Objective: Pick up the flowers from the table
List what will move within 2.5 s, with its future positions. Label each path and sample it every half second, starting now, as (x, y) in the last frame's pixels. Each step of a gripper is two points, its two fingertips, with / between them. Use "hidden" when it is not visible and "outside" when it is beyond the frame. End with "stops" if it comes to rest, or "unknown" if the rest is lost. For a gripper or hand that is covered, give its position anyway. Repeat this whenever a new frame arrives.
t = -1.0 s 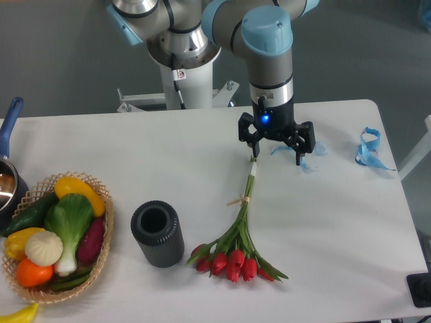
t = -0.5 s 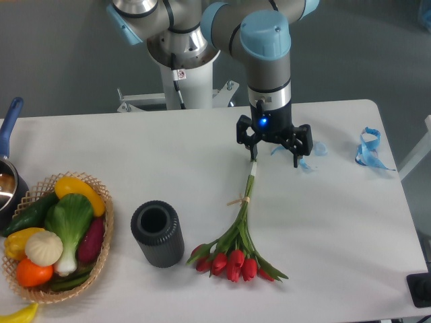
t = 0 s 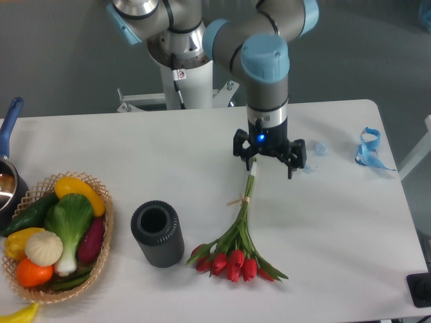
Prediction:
bouquet of red tulips: (238, 237) (238, 237) (238, 237) (238, 237) (238, 235) (253, 226)
gripper: (290, 173)/(252, 165) (263, 199)/(228, 190) (260, 217)/(226, 207) (255, 220)/(231, 213) (242, 218)/(242, 218) (260, 202)/(260, 202)

